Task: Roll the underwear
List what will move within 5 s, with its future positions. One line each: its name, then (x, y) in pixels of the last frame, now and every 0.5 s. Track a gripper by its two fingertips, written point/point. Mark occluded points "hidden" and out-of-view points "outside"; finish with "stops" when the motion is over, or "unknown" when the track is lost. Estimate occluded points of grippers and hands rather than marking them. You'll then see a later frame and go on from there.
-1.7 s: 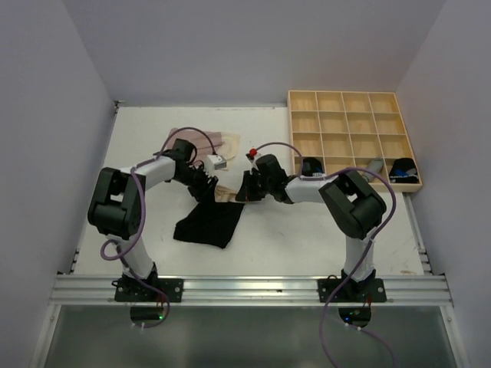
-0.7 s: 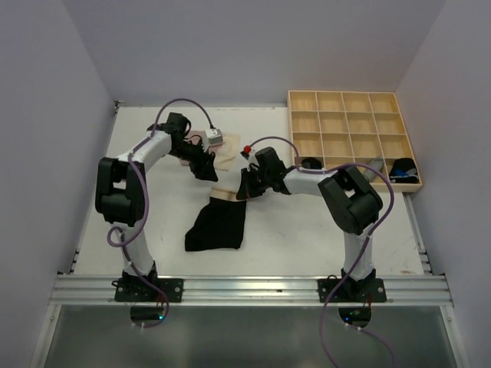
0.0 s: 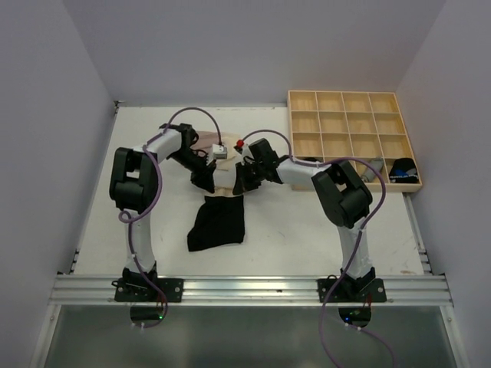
black underwear with beige waistband: (219, 221) (225, 218) (229, 215) (229, 214) (228, 211) (228, 208) (228, 208) (229, 210) stops
robot's left gripper: (215, 189)/(215, 191) (204, 191)/(204, 191) (204, 197)/(204, 197) (201, 198)/(201, 198) (197, 204)/(197, 204) (197, 207)/(197, 207) (194, 201)/(197, 205) (201, 199)/(202, 201) (203, 216)/(204, 216) (202, 190)/(203, 194) (221, 182)/(222, 183)
robot's right gripper: (235, 192)/(235, 192) (233, 186)/(234, 185) (237, 184)/(240, 184) (234, 218)/(237, 218) (242, 194)/(245, 194) (230, 223)/(232, 223) (229, 224)/(232, 224) (230, 219)/(233, 219) (233, 232)/(236, 233) (231, 213)/(234, 213) (248, 203)/(251, 204)

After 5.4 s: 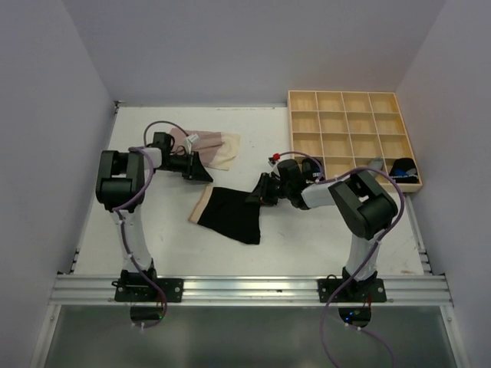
black underwear with beige waistband: (229, 213) (229, 213) (228, 214) (227, 213) (222, 211) (218, 209) (216, 210) stops
robot's left gripper: (211, 179)/(213, 179) (225, 182)/(227, 184) (215, 190)/(217, 190) (208, 203)/(209, 205) (201, 209)/(203, 209) (193, 213)/(195, 215) (191, 220)/(193, 220) (185, 205)/(187, 207) (168, 118)/(179, 135) (185, 161)/(191, 167) (186, 170)/(192, 175)
robot's right gripper: (246, 200)/(248, 201) (243, 191)/(247, 192) (243, 197)/(246, 198) (230, 210)/(233, 210) (229, 228)/(232, 229) (229, 229)/(233, 229) (228, 241)/(231, 242) (232, 235)/(235, 235) (235, 165)/(248, 160) (251, 195)/(263, 198) (238, 191)/(247, 199)

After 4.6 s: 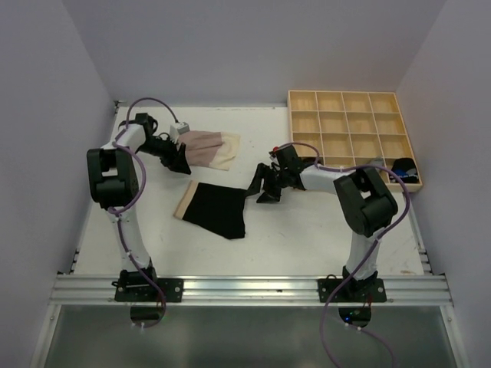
black underwear with beige waistband: (214, 208) (214, 208) (213, 203) (216, 201) (218, 199) (221, 197) (221, 197) (221, 197) (222, 197) (226, 201) (229, 198)
robot's left gripper: (185, 167)/(191, 172) (188, 172)/(193, 176) (192, 181)/(196, 184) (194, 194)/(197, 195) (193, 199)/(194, 199) (192, 199)/(192, 199) (191, 199)/(191, 199) (190, 194)/(190, 194) (204, 212)/(204, 212) (207, 225)/(207, 225) (211, 219)/(211, 219)
robot's right gripper: (245, 196)/(257, 202) (237, 189)/(245, 197) (239, 185)/(240, 186) (236, 167)/(240, 167) (238, 174)/(245, 175) (224, 210)/(228, 213) (205, 208)/(208, 210) (206, 214)/(208, 217) (205, 213)/(207, 216) (210, 216)/(213, 219) (221, 218)/(223, 220)

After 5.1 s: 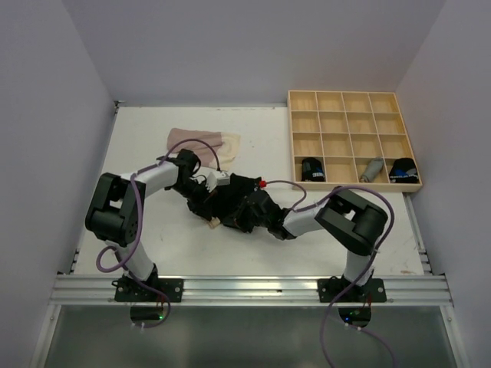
robot's right gripper: (222, 221)/(224, 223) (220, 217)/(221, 219) (215, 217)/(217, 219) (215, 217)/(216, 218) (227, 214)/(229, 215) (246, 178)/(250, 180) (240, 181)/(246, 185) (235, 177)/(241, 181) (236, 177)/(243, 183) (241, 176)/(241, 176) (247, 175)/(247, 175)

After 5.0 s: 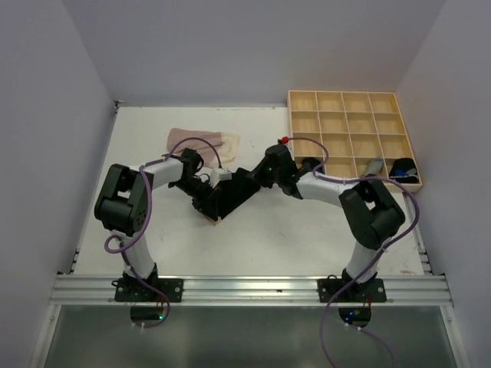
robot's right gripper: (248, 176)/(248, 176) (253, 185)/(253, 186) (254, 172)/(257, 174) (239, 171)/(241, 172) (240, 185)/(243, 187) (223, 150)/(228, 153) (217, 169)/(225, 170) (213, 170)/(220, 169) (211, 181)/(218, 179) (215, 184)/(217, 184) (222, 182)/(222, 182)

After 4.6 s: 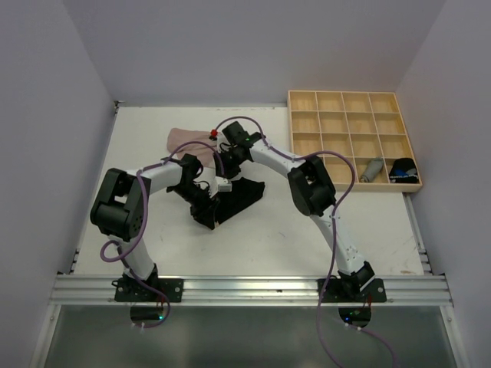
robot's left gripper: (212, 223)/(213, 228) (212, 223)/(213, 228) (212, 223)/(213, 228) (212, 223)/(213, 228) (211, 224)/(212, 229) (210, 224)/(211, 229) (210, 224)/(212, 229) (210, 225)/(212, 230) (210, 225)/(211, 231) (209, 225)/(210, 231) (213, 201)/(214, 209)
robot's right gripper: (217, 184)/(217, 184) (224, 176)/(224, 176) (229, 170)/(229, 170) (246, 183)/(246, 183) (254, 192)/(254, 192) (258, 195)/(258, 195) (251, 183)/(258, 183) (255, 195)/(255, 195) (260, 198)/(260, 198) stops

